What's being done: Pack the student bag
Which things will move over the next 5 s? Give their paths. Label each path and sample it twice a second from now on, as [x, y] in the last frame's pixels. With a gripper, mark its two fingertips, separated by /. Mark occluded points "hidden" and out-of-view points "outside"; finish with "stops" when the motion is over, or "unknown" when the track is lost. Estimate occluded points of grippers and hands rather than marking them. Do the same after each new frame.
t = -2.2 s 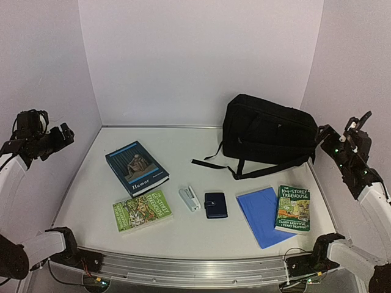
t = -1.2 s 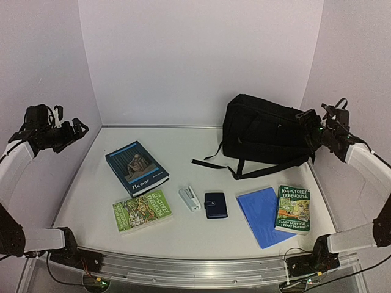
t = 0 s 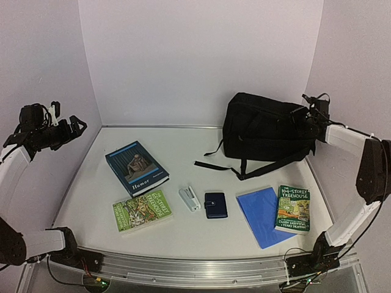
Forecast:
black backpack: [266, 130] [282, 117] [276, 124] [241, 149] [227, 155] [224, 155] [223, 155] [222, 155] [219, 157] [214, 159] [211, 160]
robot's left gripper: [69, 136]/[86, 125] [70, 136]/[87, 125] [73, 137]/[89, 126] [74, 136]/[90, 126] [76, 137]/[92, 127] [78, 139]/[93, 129] [78, 139]/[93, 129] [78, 139]/[93, 129] [77, 138]/[93, 128] [77, 137]/[93, 127] [95, 142]/[111, 133]
robot's right gripper: [290, 117]/[291, 118] [293, 90]/[293, 90] [272, 93]/[272, 93] [225, 121]/[231, 119] [228, 122]/[249, 126] [221, 157]/[235, 163] [218, 167]/[229, 171] [218, 172]/[223, 174] [198, 158]/[202, 161] [160, 179]/[165, 180] [155, 167]/[174, 168]

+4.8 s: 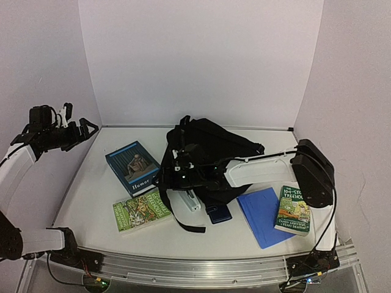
robot's left gripper: [83, 138]/[98, 128] [125, 145]/[141, 135] [152, 158]/[169, 147] [163, 157]/[179, 146] [169, 161]/[181, 152] [174, 159]/[177, 156] [175, 159]/[176, 159] [173, 159]/[173, 159] [172, 160]/[172, 159] [168, 161]/[172, 159] [170, 162]/[184, 153]
robot's right gripper: [153, 182]/[167, 183] [178, 141]/[197, 146] [196, 149]/[207, 158] [197, 156]/[205, 167] [198, 158]/[202, 166] [196, 158]/[199, 163] [198, 161]/[198, 161] [207, 167]/[207, 167] [217, 184]/[217, 184] [219, 190]/[220, 190] [211, 173]/[227, 179]

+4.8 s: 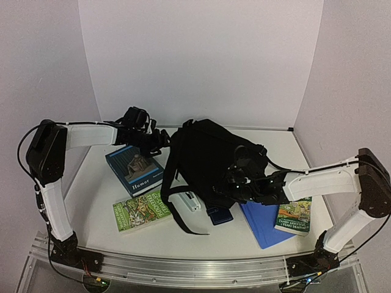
robot's left gripper: [162, 153]/[175, 145] [174, 173]/[188, 163] [179, 183]/[191, 173] [183, 181]/[190, 175] [185, 180]/[190, 176] [188, 178]/[188, 178] stops
robot's right gripper: [215, 183]/[228, 190] [217, 165]/[233, 170] [214, 170]/[233, 171] [208, 175]/[227, 172] [203, 179]/[221, 173] [212, 175]/[226, 170] [207, 176]/[219, 172] [199, 177]/[214, 171] [200, 176]/[214, 170] [203, 174]/[213, 170] [208, 170]/[219, 166]

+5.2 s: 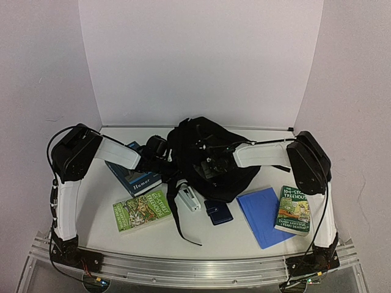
black backpack: [211, 157] [213, 158] [225, 159] stops
navy blue wallet: [219, 211] [219, 211] [219, 211] [219, 211] [219, 211] [219, 211] [218, 212] [217, 215] [214, 199] [208, 163] [203, 157]
robot's left gripper: [188, 176]/[188, 176] [189, 174]/[189, 174] [193, 164]/[193, 164] [178, 162]/[186, 158] [168, 159]/[179, 151] [166, 163]/[177, 154] [163, 164]/[175, 155] [160, 163]/[172, 154] [158, 155]/[170, 146] [180, 158]/[189, 152] [190, 158]/[195, 152]
robot's right gripper: [209, 170]/[220, 166] [213, 167]/[214, 167] [217, 156]/[217, 156] [209, 159]/[228, 157] [219, 189]/[235, 189] [224, 207]/[235, 208] [223, 212]/[229, 213] [224, 216]/[226, 216] [226, 211]/[227, 211] [218, 167]/[219, 167] [214, 163]/[214, 163]

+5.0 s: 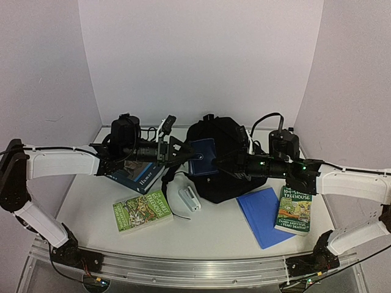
navy blue wallet: [203, 157] [202, 156] [202, 156] [200, 155] [179, 158] [171, 165] [167, 170] [167, 168] [182, 164] [190, 160] [198, 168]
robot's left gripper: [190, 158]/[195, 152] [197, 157]/[200, 153] [200, 159]/[201, 157] [200, 158]/[201, 156] [175, 162]/[178, 160] [168, 170]/[170, 167] [166, 173]/[169, 170] [166, 171]/[169, 168] [182, 166]/[184, 163] [192, 163]/[194, 159] [196, 172]/[198, 168]
robot's right gripper: [214, 163]/[214, 163] [212, 162]/[212, 162] [212, 161]/[212, 162] [211, 161]/[217, 166] [202, 164]/[221, 165] [199, 170]/[217, 166] [205, 168]/[219, 164] [212, 166]/[216, 165] [215, 162]/[216, 162] [213, 164]/[213, 164] [213, 164]/[214, 164]

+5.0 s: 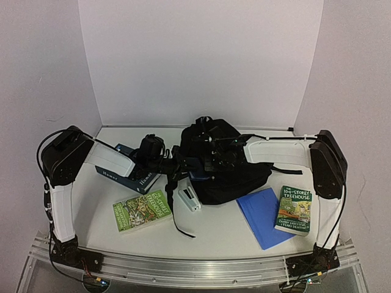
navy blue wallet: [197, 168] [201, 167] [204, 167] [206, 168] [206, 168] [208, 168] hidden hidden hidden hidden hidden
robot's left gripper: [196, 172]/[198, 168] [202, 170]/[204, 167] [206, 170]/[208, 166] [196, 172]/[204, 164] [194, 174]/[199, 170] [203, 170]/[205, 169] [206, 172]/[209, 169] [187, 167]/[196, 162] [198, 180]/[213, 186] [201, 189]/[218, 202] [196, 179]/[215, 192]
robot's right gripper: [213, 164]/[214, 164] [213, 165]/[213, 165] [211, 164]/[211, 164] [210, 165]/[210, 165] [210, 165]/[210, 165] [210, 165]/[210, 165] [210, 165]/[210, 165] [204, 155]/[216, 157] [229, 166]/[248, 171] [244, 169]/[263, 178] [242, 171]/[260, 181]

